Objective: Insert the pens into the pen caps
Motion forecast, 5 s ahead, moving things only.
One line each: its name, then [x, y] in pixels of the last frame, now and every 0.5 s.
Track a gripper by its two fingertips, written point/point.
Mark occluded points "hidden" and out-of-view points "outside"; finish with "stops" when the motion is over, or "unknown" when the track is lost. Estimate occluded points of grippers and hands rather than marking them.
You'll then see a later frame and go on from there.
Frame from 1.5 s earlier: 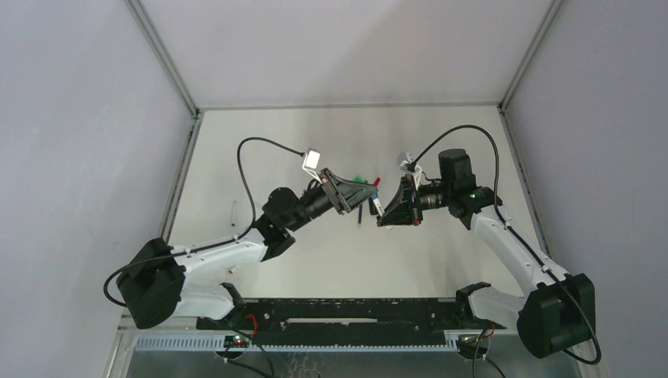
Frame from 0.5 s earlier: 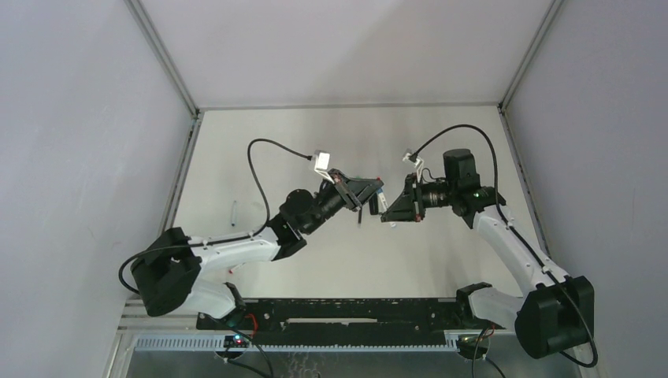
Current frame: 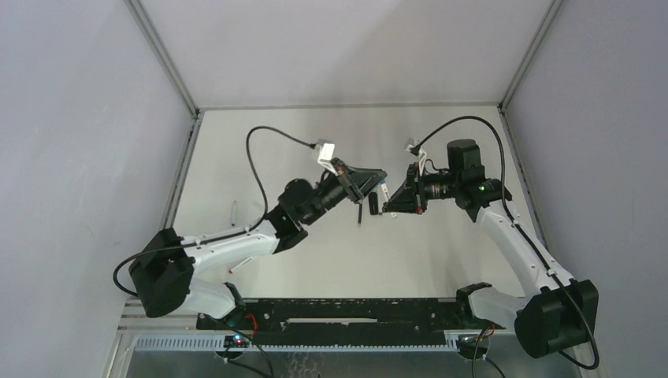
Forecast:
white pen: [388, 199] [391, 200] [393, 201] [395, 209] [395, 216] [395, 214] [395, 209] [395, 210] [392, 212] [394, 201] [406, 186]
light blue pen cap: [382, 180] [385, 180] [388, 180] [387, 190] [386, 197] [386, 194] [387, 190] [387, 192] [385, 193] [387, 180] [400, 166]
robot's left gripper: [386, 178]/[386, 178] [392, 182]/[392, 182] [396, 181]/[396, 182] [389, 191]/[389, 191] [390, 199]/[390, 199] [388, 191]/[389, 192] [389, 192]/[389, 193] [400, 193]/[400, 193] [390, 201]/[392, 204] [365, 234]/[373, 248] [341, 211]/[359, 223]
robot's right gripper: [384, 204]/[384, 204] [392, 205]/[393, 204] [390, 203]/[390, 203] [388, 213]/[389, 213] [391, 221]/[392, 220] [387, 215]/[387, 215] [390, 212]/[390, 211] [395, 212]/[396, 211] [387, 216]/[387, 215] [385, 206]/[385, 206] [404, 191]/[404, 190]

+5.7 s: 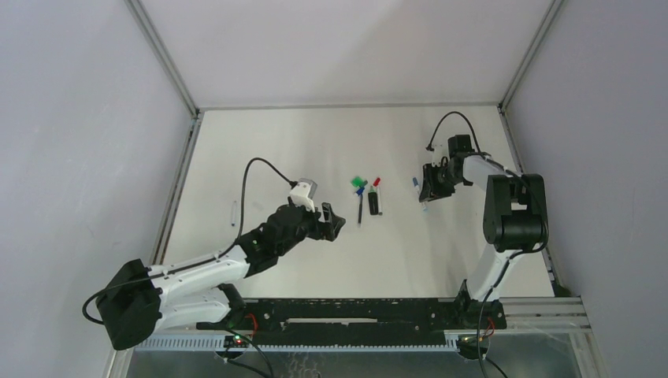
thin dark pen: [360, 210] [360, 210] [360, 210] [360, 210] [360, 210] [360, 210] [360, 210] [360, 211] [360, 212] [361, 201] [363, 191]
robot's left gripper: [321, 213]/[344, 219] [316, 215]/[338, 220] [296, 208]/[317, 207] [311, 204]/[324, 200] [353, 200]/[360, 198] [356, 207]/[362, 207] [361, 210]/[366, 210] [361, 212]/[362, 212] [352, 223]/[353, 224] [345, 207]/[346, 207] [367, 195]/[368, 196]
robot's right gripper: [421, 199]/[428, 199] [419, 185]/[428, 183] [415, 181]/[423, 175] [403, 189]/[409, 183] [401, 191]/[407, 184] [401, 191]/[407, 184] [401, 191]/[407, 184] [401, 191]/[407, 184] [400, 192]/[406, 186] [396, 208]/[399, 195] [379, 218]/[379, 204]

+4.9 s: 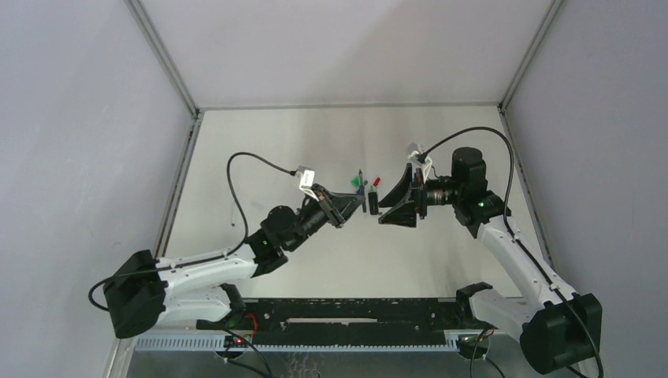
thin dark pen: [362, 191] [368, 191] [375, 190] [375, 203] [376, 211] [374, 207] [372, 202] [375, 202] [382, 202] stops
robot's left gripper: [362, 196]/[362, 196] [375, 192]/[376, 192] [372, 191]/[380, 195] [361, 198]/[370, 207] [376, 201]/[378, 203] [377, 200]/[377, 200] [373, 191]/[374, 191] [375, 190]/[375, 191] [332, 190]/[342, 193] [274, 204]/[285, 200] [252, 206]/[261, 200]
robot's right gripper: [380, 219]/[380, 204] [375, 206]/[377, 200] [375, 206]/[375, 206] [377, 223]/[377, 223] [377, 227]/[377, 227] [378, 228]/[376, 216] [373, 218]/[372, 213] [371, 215]/[371, 215] [378, 217]/[378, 216] [381, 215]/[381, 214] [383, 214]/[383, 213]

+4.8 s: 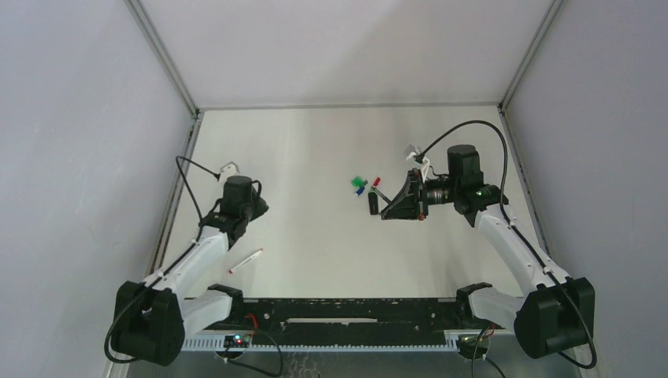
thin dark pen: [385, 199] [386, 199] [386, 198] [387, 197] [389, 197] [394, 194] stops
clear pen cap: hidden [257, 207] [257, 207] [257, 210] hidden hidden hidden [333, 231] hidden hidden [335, 215]
robot's left gripper: [258, 205]/[264, 202] [250, 206]/[258, 200] [253, 209]/[258, 206] [256, 211]/[258, 210] [285, 216]/[288, 215] [324, 237]/[327, 238] [324, 226]/[333, 232] [336, 228]/[336, 228] [335, 242]/[335, 242] [329, 221]/[329, 221] [330, 207]/[330, 207]
robot's right gripper: [383, 214]/[383, 213] [383, 214]/[383, 213] [383, 213]/[383, 213] [384, 212]/[384, 212] [384, 212]/[384, 212] [389, 209]/[389, 208] stops

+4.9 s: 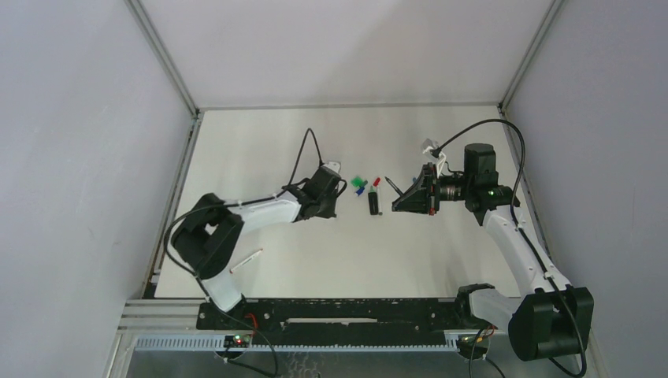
robot's left gripper: [331, 210]/[331, 210] [307, 182]/[325, 182] [321, 215]/[335, 212] [325, 215]/[337, 211] [330, 215]/[338, 213] [331, 215]/[338, 213] [333, 214]/[336, 213] [325, 219]/[331, 220] stops

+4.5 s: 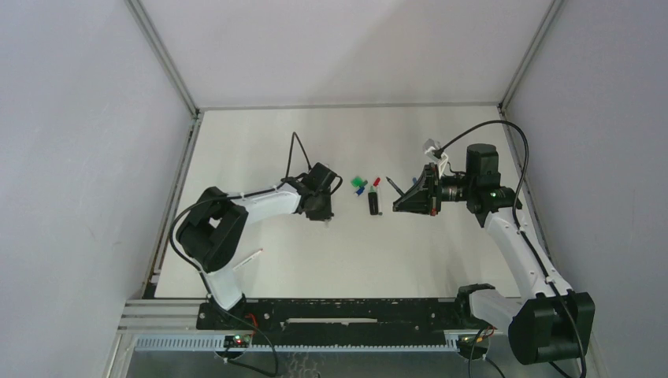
thin dark pen: [400, 192] [400, 192] [400, 192] [400, 192] [400, 192] [398, 193] [384, 199] [361, 219] [351, 233] [348, 237] [348, 238]
robot's right gripper: [394, 205]/[394, 205] [395, 205]/[395, 205] [395, 205]/[395, 205] [395, 205]/[395, 205] [395, 205]/[395, 205] [395, 205]/[395, 205] [382, 213]/[382, 213] [359, 235]/[359, 235] [354, 243]/[355, 242] [351, 250]/[351, 250] [349, 251]/[350, 250]

